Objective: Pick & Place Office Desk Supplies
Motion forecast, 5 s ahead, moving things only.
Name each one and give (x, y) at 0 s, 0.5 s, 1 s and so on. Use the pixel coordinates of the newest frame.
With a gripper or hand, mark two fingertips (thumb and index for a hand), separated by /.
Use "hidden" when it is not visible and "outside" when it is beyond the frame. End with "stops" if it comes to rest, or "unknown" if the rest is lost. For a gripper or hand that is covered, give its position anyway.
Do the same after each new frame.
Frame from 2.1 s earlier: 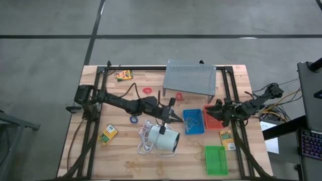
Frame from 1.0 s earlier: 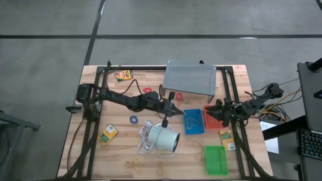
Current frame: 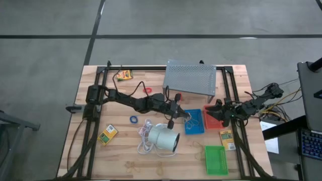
robot's left gripper: (190, 116)/(190, 116) (191, 116)/(191, 116) (190, 119)/(190, 119) (187, 120)/(187, 120) (185, 120)/(185, 120) (187, 119)/(186, 119) (192, 119)/(192, 119) (191, 119)/(191, 119) (191, 118)/(191, 121) (191, 118)/(191, 121) (193, 115)/(192, 118)

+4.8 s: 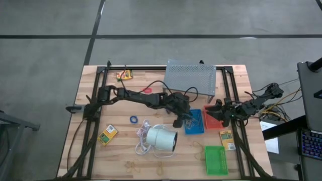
robot's left gripper: (193, 116)/(192, 119) (188, 112)/(187, 116) (168, 103)/(169, 107) (148, 109)/(149, 113) (132, 126)/(135, 128) (131, 132)/(133, 134) (131, 150)/(134, 152) (132, 159)/(135, 160) (133, 163)/(135, 165) (133, 159)/(136, 161) (133, 159)/(136, 161)

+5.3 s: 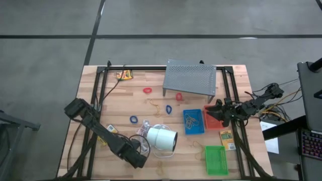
tan rubber band: hidden hidden hidden hidden hidden hidden (144, 118) (148, 116) (155, 112) (173, 107) (178, 106)
robot's left gripper: (133, 159)/(135, 160) (134, 159)/(135, 160) (135, 160)/(135, 160) (135, 157)/(135, 157) (138, 148)/(138, 148) (137, 143)/(137, 143) (142, 119)/(142, 119) (147, 113)/(147, 114) (155, 108)/(155, 108) (173, 105)/(173, 105) (177, 104)/(177, 105)

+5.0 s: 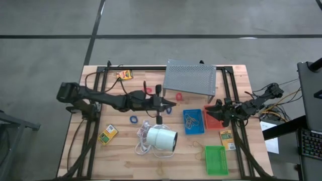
tan rubber band: (178, 106) (179, 107) (181, 109) (184, 112) (189, 115) (194, 118) (193, 119) (192, 120) (191, 120) stops
robot's left gripper: (177, 104)/(177, 105) (179, 106)/(179, 106) (181, 108)/(181, 108) (183, 110)/(183, 110) (192, 112)/(192, 112) (196, 115)/(196, 115) (195, 114)/(195, 114) (193, 114)/(193, 114) (191, 115)/(191, 115) (189, 117)/(189, 117) (189, 117)/(189, 117)

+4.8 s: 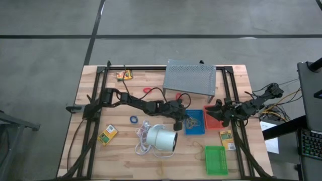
human hand: outside outside outside outside outside outside outside outside (279, 7)/(282, 11) (249, 11)/(252, 14) outside
robot's left gripper: (189, 117)/(189, 117) (189, 117)/(189, 118) (190, 116)/(190, 119) (190, 116)/(190, 119) (193, 114)/(192, 117) (192, 111)/(191, 115) (182, 109)/(182, 113) (152, 104)/(152, 108) (143, 99)/(144, 108) (142, 108)/(142, 119) (141, 119)/(142, 130)

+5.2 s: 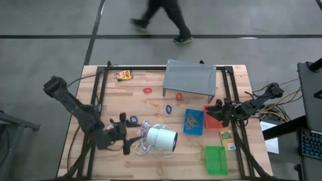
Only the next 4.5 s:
robot's left gripper: (142, 126)/(144, 137) (147, 150)/(149, 160) (152, 163)/(156, 171) (152, 165)/(158, 169) (153, 163)/(160, 166) (152, 165)/(160, 166) (155, 166)/(163, 168) (156, 165)/(163, 167) (157, 165)/(161, 166) (159, 165)/(162, 166)

